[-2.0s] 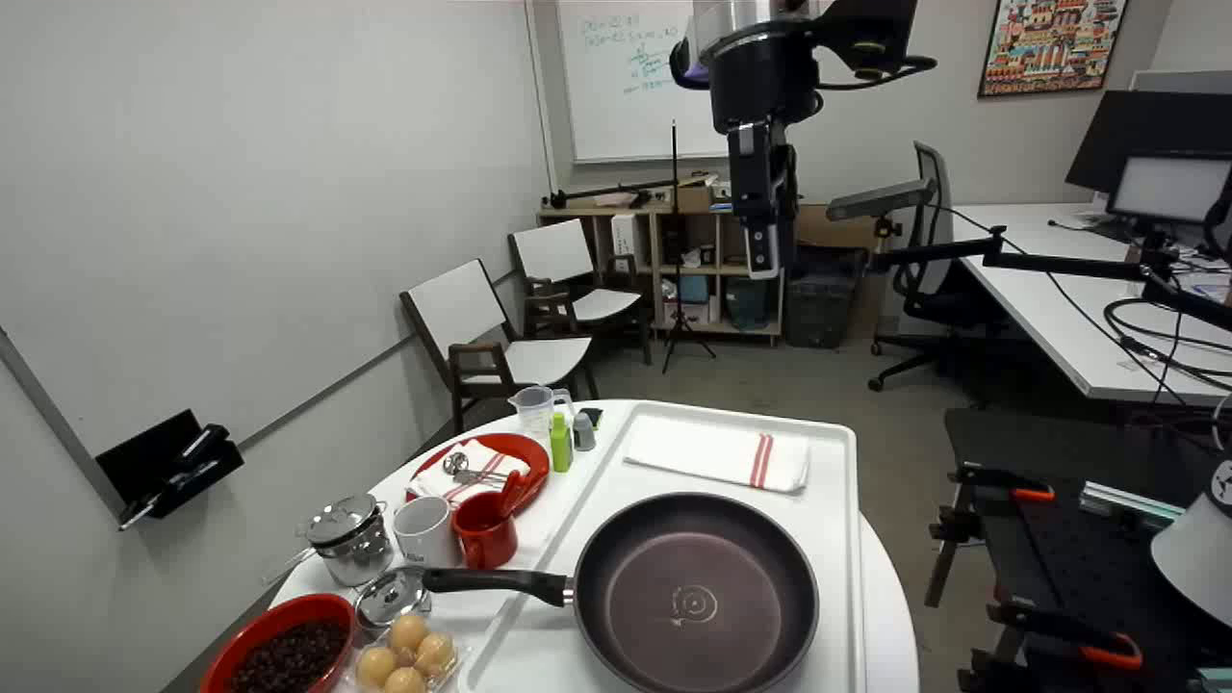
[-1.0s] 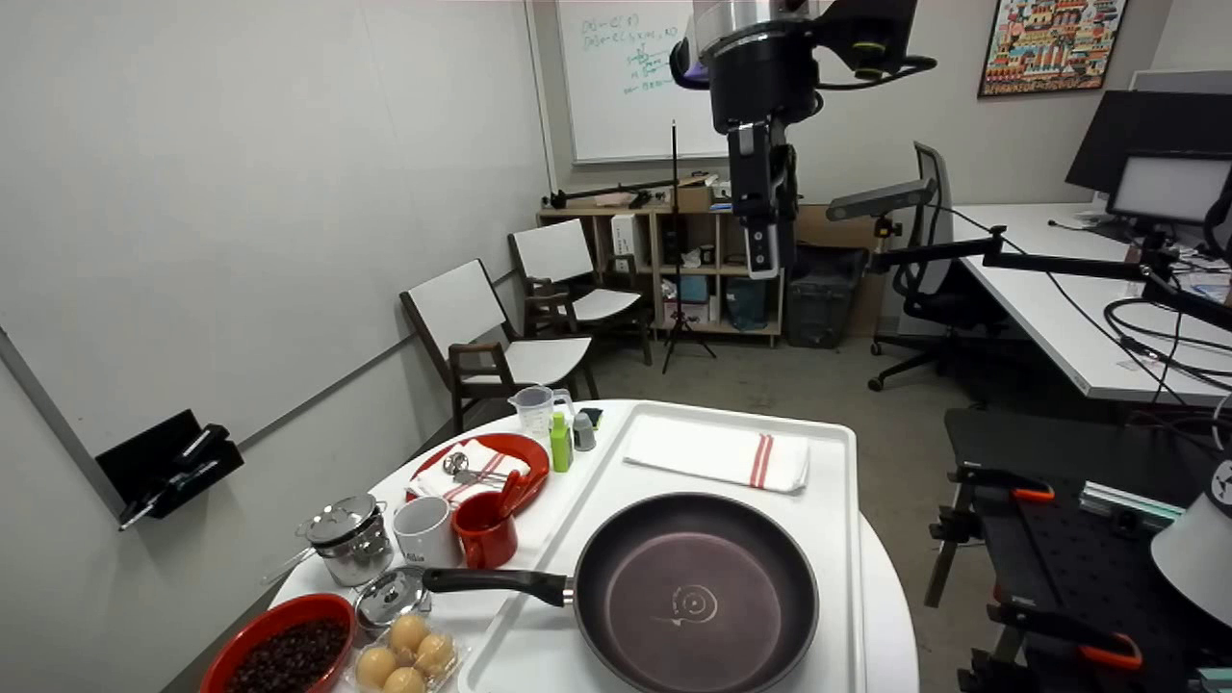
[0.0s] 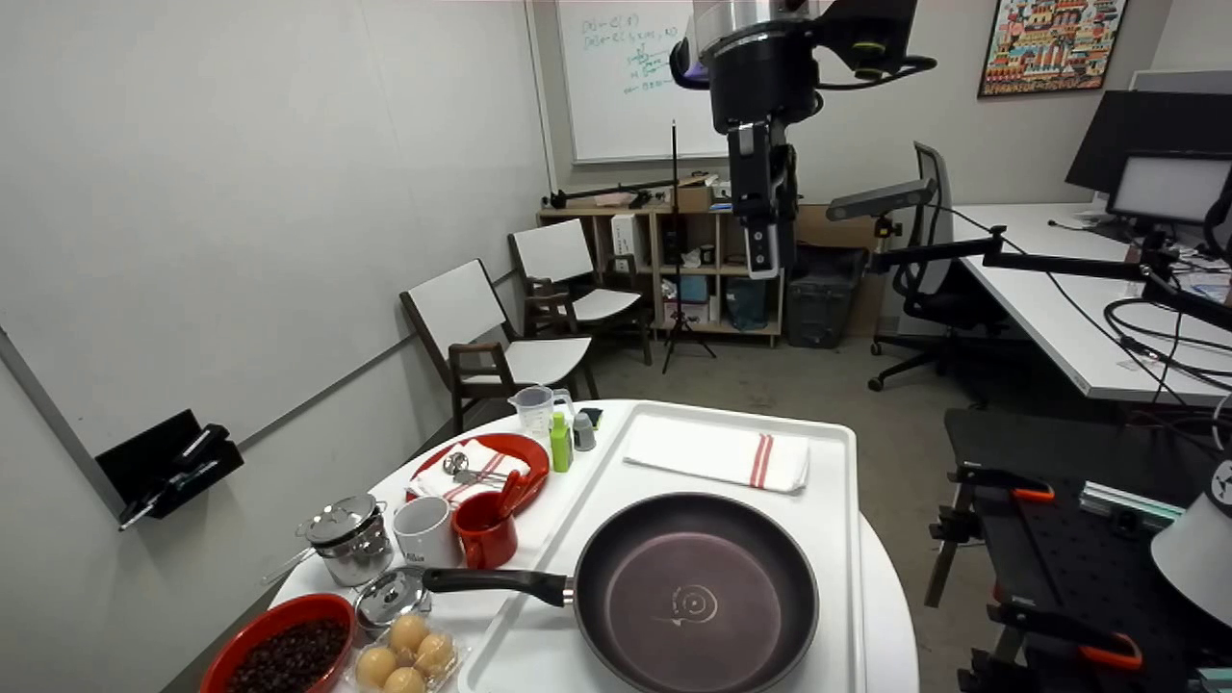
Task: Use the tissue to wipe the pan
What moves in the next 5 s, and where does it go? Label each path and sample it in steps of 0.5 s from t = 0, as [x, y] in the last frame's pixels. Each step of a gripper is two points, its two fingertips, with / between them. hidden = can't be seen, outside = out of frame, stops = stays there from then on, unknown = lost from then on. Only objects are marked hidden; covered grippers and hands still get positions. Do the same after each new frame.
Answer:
gripper: [781, 267]/[763, 280] [781, 267]/[763, 280] [768, 270]/[746, 284] [723, 261]/[693, 282] [688, 244]/[651, 260] [677, 270]/[640, 287] [680, 317]/[645, 338] [690, 346]/[660, 370] stops

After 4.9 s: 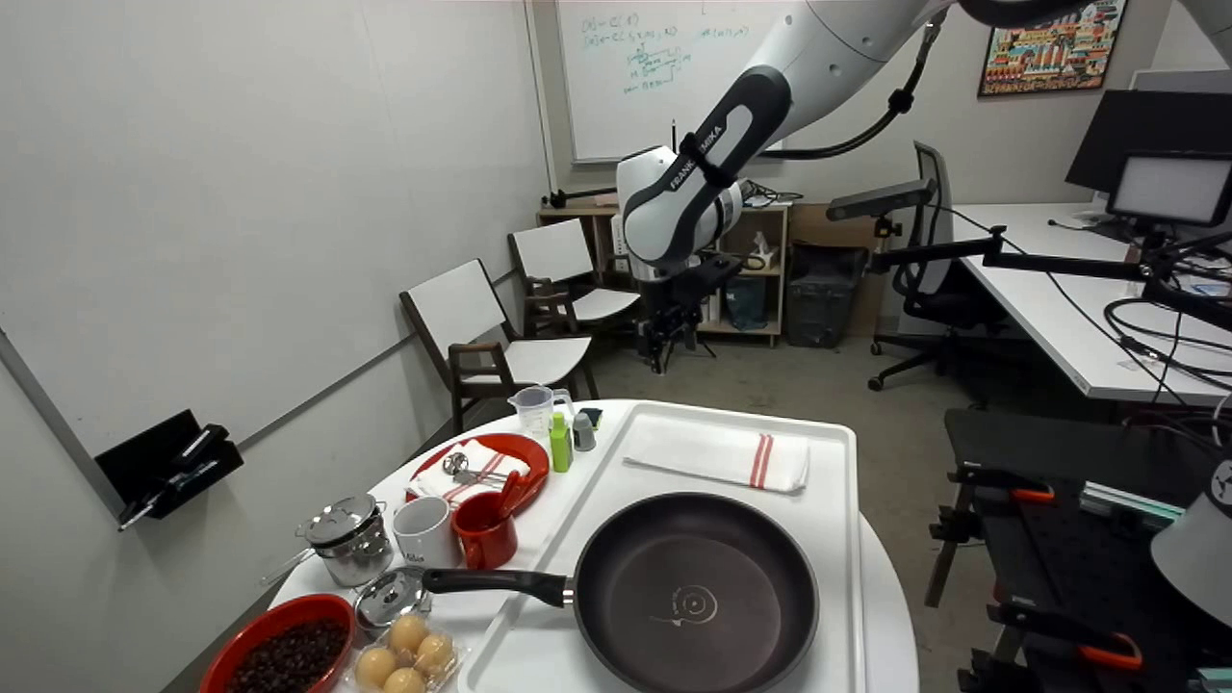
gripper: [691, 348]/[662, 373] [699, 349]/[678, 377] [694, 368]/[690, 396] [671, 391]/[676, 418] [681, 408]/[681, 434] [693, 429]/[690, 456] [692, 434]/[687, 462] [688, 436]/[685, 449] [684, 439]/[683, 441] [683, 427]/[683, 429] [690, 404]/[690, 406]

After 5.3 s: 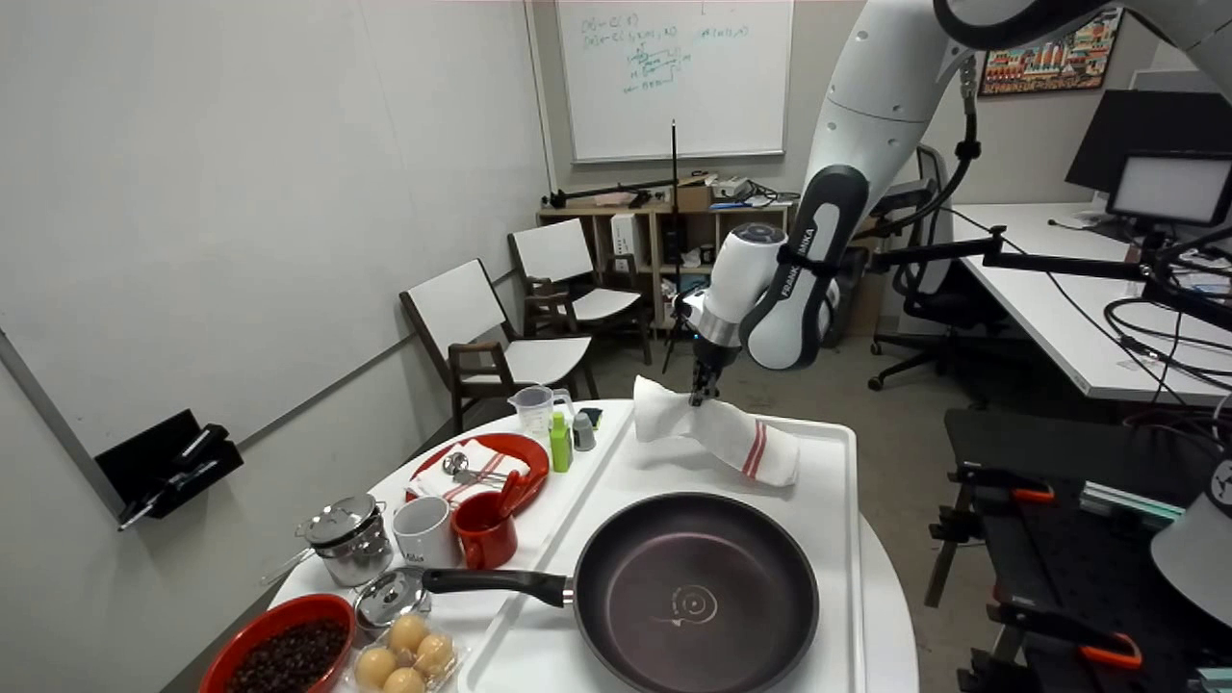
white towel with red stripes: [714, 429] [706, 412] [698, 395] [689, 420] [700, 465] [709, 510] [706, 543] stops
gripper: [692, 401]/[693, 403] [701, 385]/[702, 388] [695, 354]/[697, 358] [683, 368]/[686, 372] [705, 432]/[709, 436] [707, 406]/[725, 429] [722, 322]/[752, 368] [705, 333]/[733, 377] [698, 390]/[734, 433] [701, 425]/[727, 456] [698, 427]/[706, 456]

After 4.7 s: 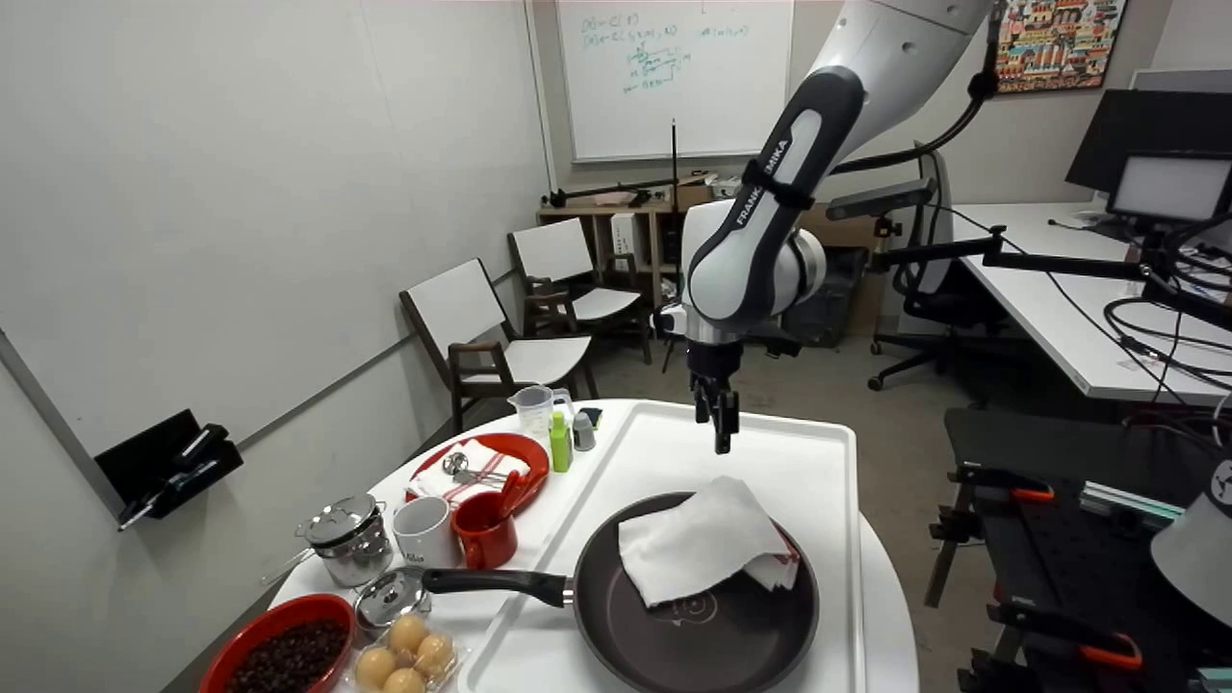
gripper: [702, 422]/[721, 452] [696, 429]/[699, 459] [692, 448]/[694, 482] [702, 469]/[711, 511] [704, 471]/[715, 513] [704, 471]/[714, 513] [704, 471]/[714, 513] [704, 488]/[715, 530] [709, 504]/[705, 543] [709, 498]/[695, 532] [719, 528]/[701, 567]

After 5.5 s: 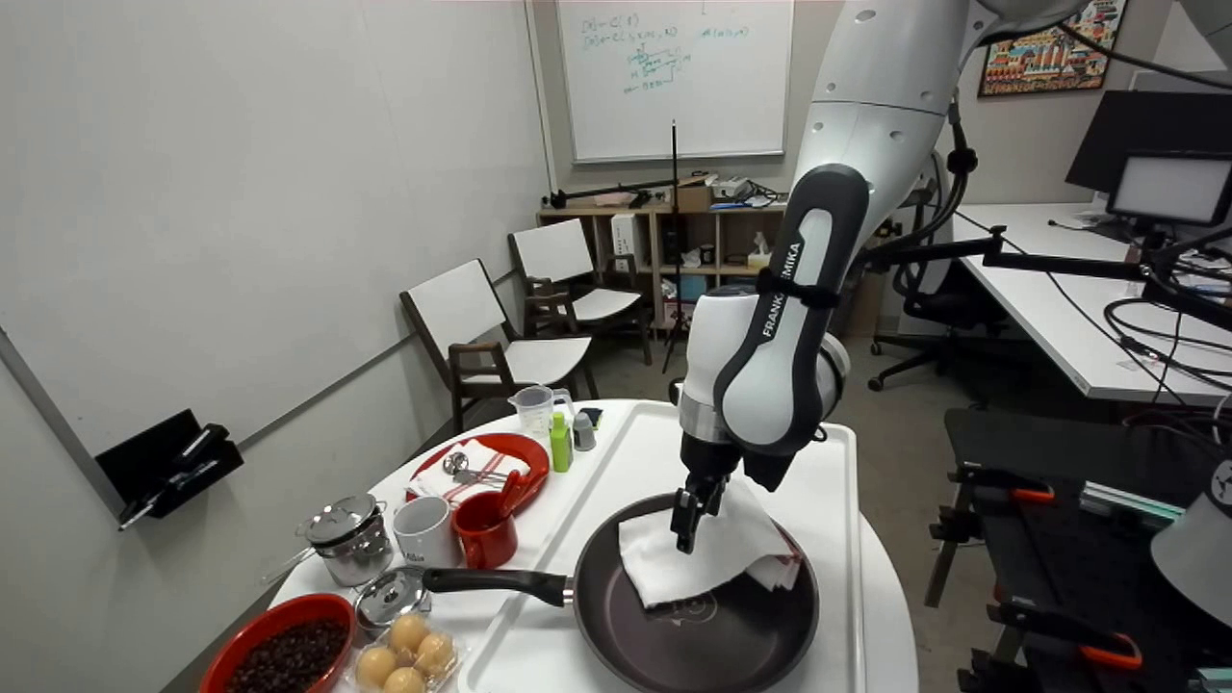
white towel with red stripes: [706, 543] [707, 545] [708, 551] [696, 566] [684, 581] [689, 603] [705, 629] [743, 623] [765, 620] [743, 611] [716, 577]
black frying pan: [680, 591] [680, 591] [680, 591] [680, 592] [680, 593] [685, 595] [693, 599] [719, 594] [735, 591] stops
gripper: [708, 515]/[685, 551] [715, 502]/[690, 536] [719, 518]/[695, 556] [713, 532]/[702, 550] [692, 547]/[689, 551] [676, 598]/[674, 603] [698, 615]/[698, 621] [747, 606]/[750, 612] [759, 605]/[762, 612] [733, 602]/[735, 608] [691, 548]/[693, 554]

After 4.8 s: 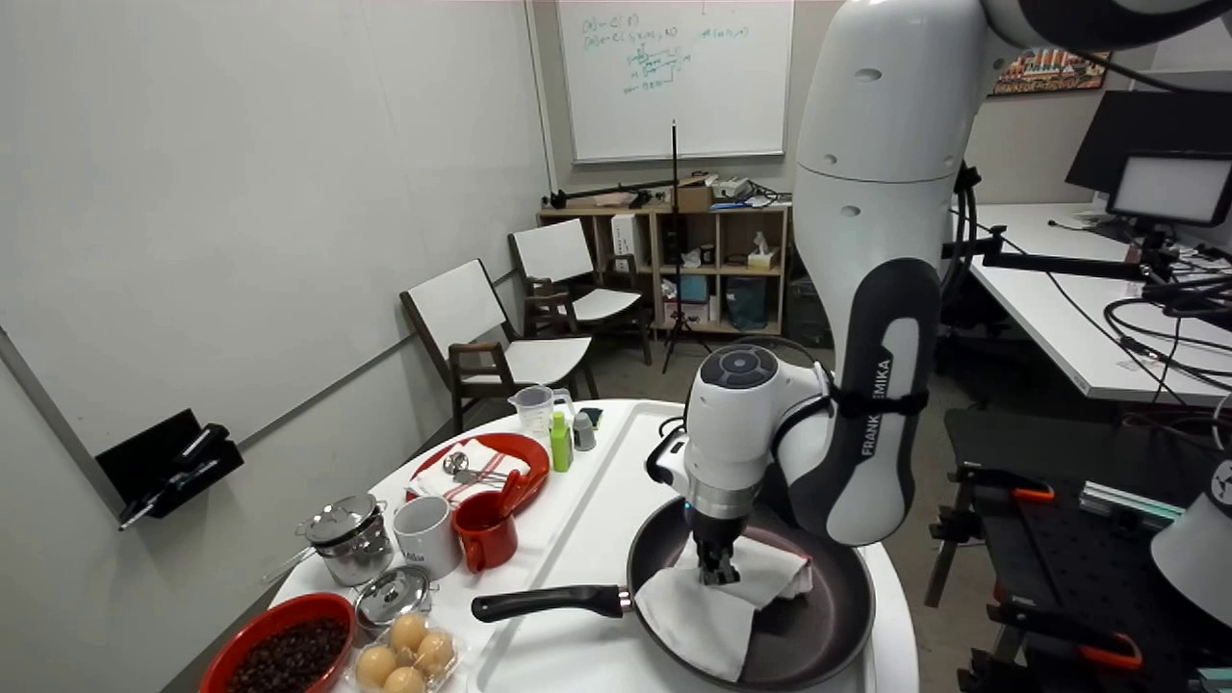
white towel with red stripes: [718, 599] [712, 545] [706, 542] [700, 564] [712, 586] [728, 609] [745, 631] [768, 603] [761, 557] [753, 537] [753, 541]
black frying pan: [733, 589] [733, 580] [733, 577] [733, 576] [734, 577] [735, 578] [735, 579] [737, 577] [736, 567] stops
gripper: [704, 576]/[706, 582] [695, 506]/[696, 511] [712, 510]/[712, 515] [692, 542]/[692, 547] [673, 583]/[674, 588] [700, 635]/[702, 641] [726, 636]/[729, 641] [760, 596]/[764, 601] [757, 539]/[760, 544] [747, 507]/[748, 512] [755, 520]/[757, 526]

